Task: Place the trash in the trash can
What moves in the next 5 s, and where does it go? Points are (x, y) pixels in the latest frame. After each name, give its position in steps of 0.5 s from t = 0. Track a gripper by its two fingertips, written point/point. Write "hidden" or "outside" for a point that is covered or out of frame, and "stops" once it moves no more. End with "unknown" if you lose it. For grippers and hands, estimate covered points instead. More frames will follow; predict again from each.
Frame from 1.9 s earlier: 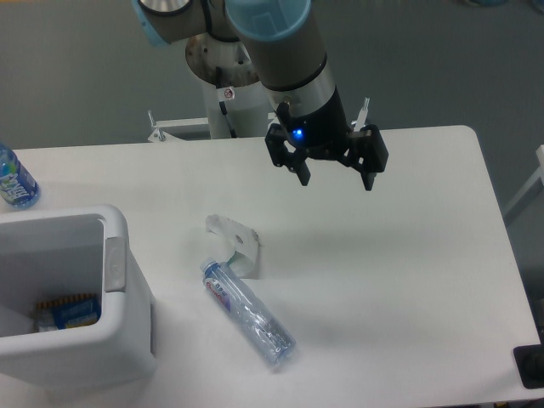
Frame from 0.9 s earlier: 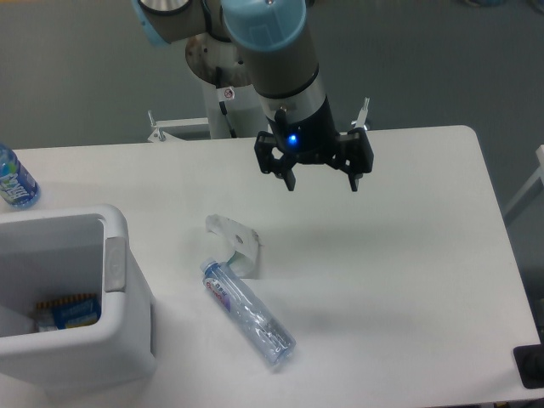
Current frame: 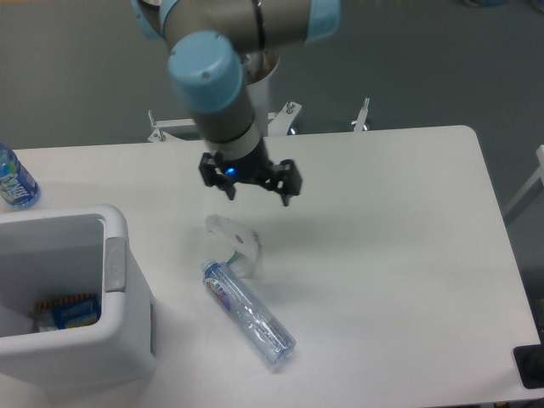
white and green wrapper: (238, 243) (238, 243) (238, 243) (243, 242) (253, 241) (278, 244) (255, 247) (185, 245) (101, 256) (58, 279) (61, 296)
gripper: (287, 200)/(237, 194) (259, 220)/(213, 218) (257, 233)/(212, 237) (254, 239)/(222, 243) (245, 240)/(244, 240) (280, 213)/(280, 213) (279, 214)/(279, 214) (192, 199)/(192, 199) (103, 212)/(103, 212) (33, 231)/(33, 231) (81, 259)/(3, 237)

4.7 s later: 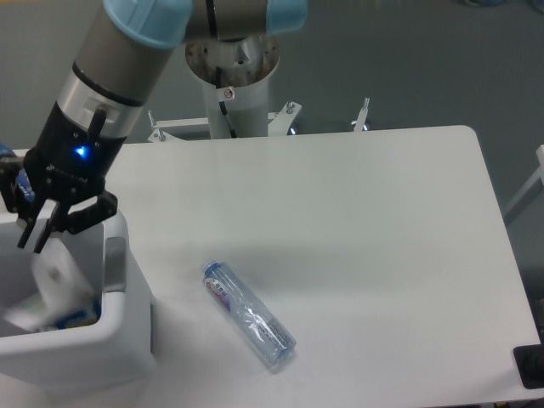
white and green wrapper: (53, 292) (67, 300) (75, 303) stops
gripper: (41, 246)/(17, 239) (91, 259)/(13, 240) (219, 265)/(151, 272) (284, 302)/(228, 318) (290, 330)/(242, 348) (304, 332)/(259, 352) (305, 334)/(262, 355) (307, 333)/(264, 354) (307, 334)/(265, 356) (299, 335)/(257, 356) (294, 335)/(251, 355)

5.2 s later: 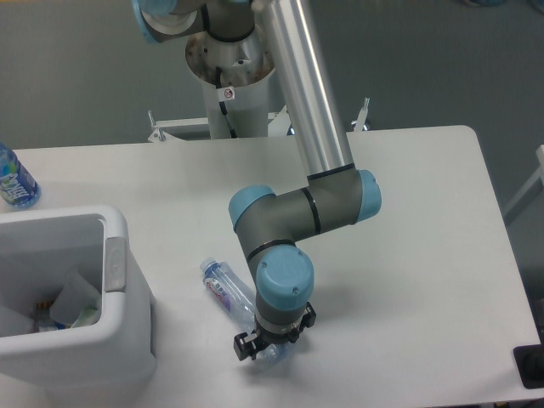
clear plastic bottle: (246, 314) (250, 311) (253, 309) (256, 308) (264, 309) (290, 308) (319, 305) (260, 283) (155, 271) (106, 274) (90, 282)
gripper: (294, 335)/(254, 354) (286, 339)/(257, 353) (287, 340)/(262, 352) (289, 342)/(265, 353) (292, 344)/(269, 354) (324, 346)/(297, 356) (371, 333)/(339, 347) (314, 306)/(277, 318) (193, 297)/(149, 305) (94, 309)/(45, 313) (60, 334)/(11, 337)

